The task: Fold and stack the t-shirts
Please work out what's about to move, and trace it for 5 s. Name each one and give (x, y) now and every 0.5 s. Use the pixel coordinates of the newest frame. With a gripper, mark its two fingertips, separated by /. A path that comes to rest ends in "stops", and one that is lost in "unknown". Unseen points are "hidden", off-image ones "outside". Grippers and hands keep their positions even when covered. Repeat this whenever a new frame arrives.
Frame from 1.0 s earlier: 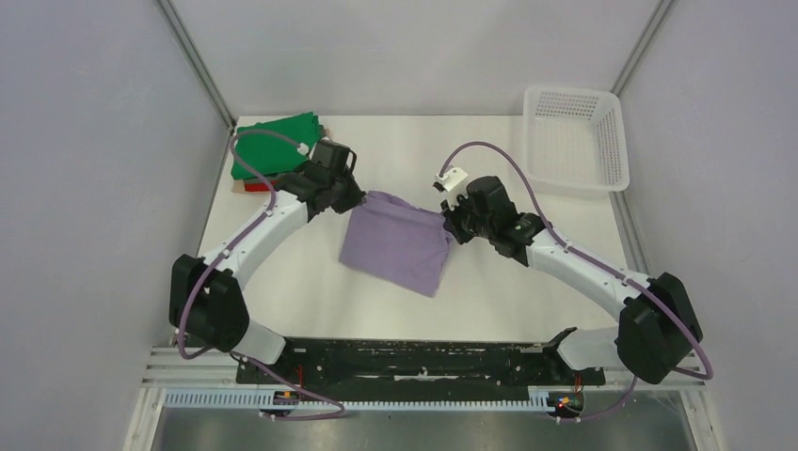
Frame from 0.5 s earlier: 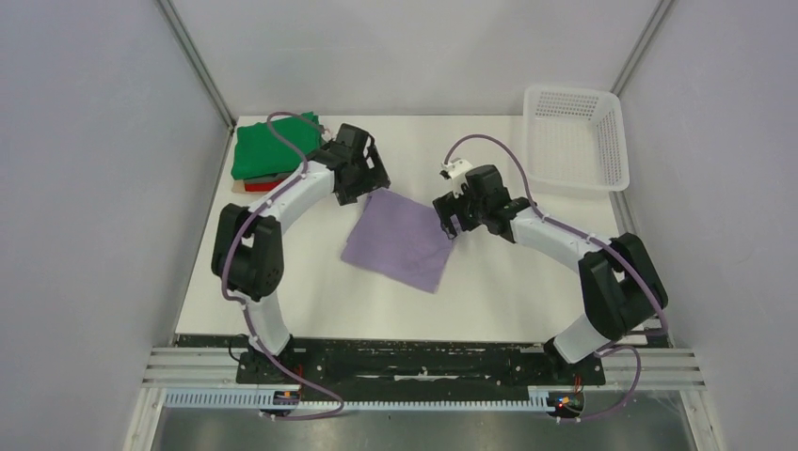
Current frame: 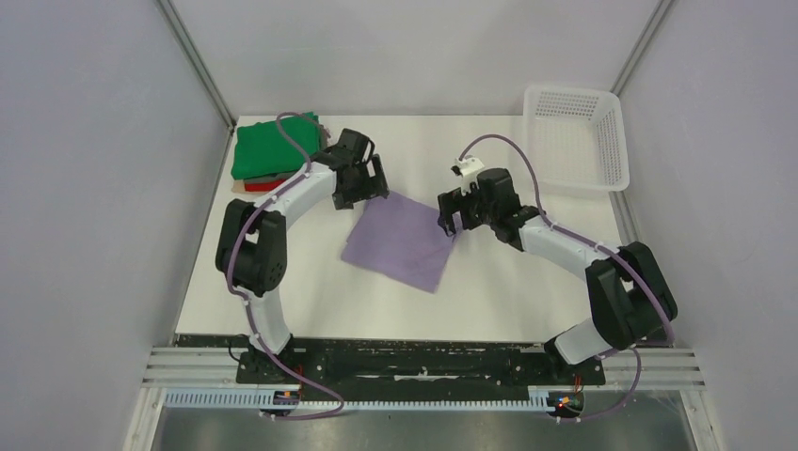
purple t-shirt: (400, 240) (401, 239) (406, 234) (398, 223) (362, 182) (325, 140) (309, 128) (301, 120) (294, 110) (286, 118) (281, 127)
robot's left gripper: (354, 206)/(385, 196) (358, 222)/(388, 216) (373, 221)/(380, 219) (369, 203)/(369, 203) (347, 149)/(347, 149) (326, 107)/(326, 107) (305, 96)/(305, 96) (297, 87)/(297, 87) (290, 73)/(290, 73) (274, 81)/(274, 81) (265, 94)/(265, 94)
robot's right gripper: (438, 222)/(466, 208) (423, 232)/(446, 222) (420, 214)/(442, 205) (461, 208)/(490, 201) (469, 219)/(500, 213) (476, 219)/(508, 214) (477, 223)/(509, 218) (477, 225)/(509, 220) (481, 226)/(514, 221) (484, 223)/(518, 218) (488, 220)/(523, 216)

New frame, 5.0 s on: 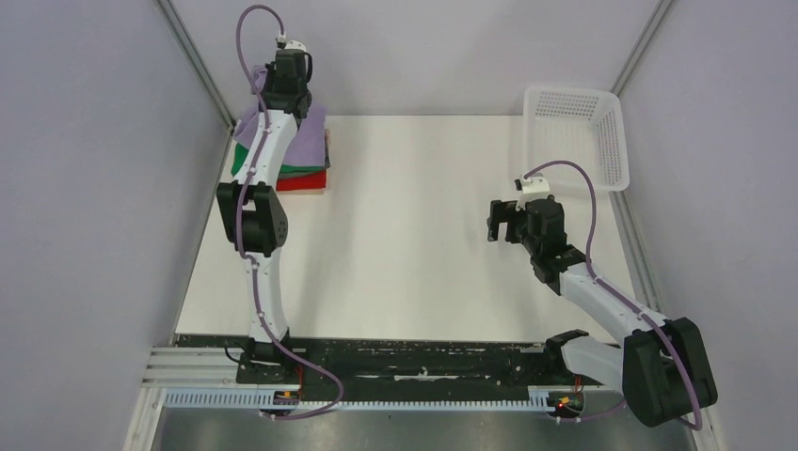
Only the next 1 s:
robot's left gripper: (264, 95)/(264, 96) (246, 92)/(280, 97) (298, 155)/(335, 150)

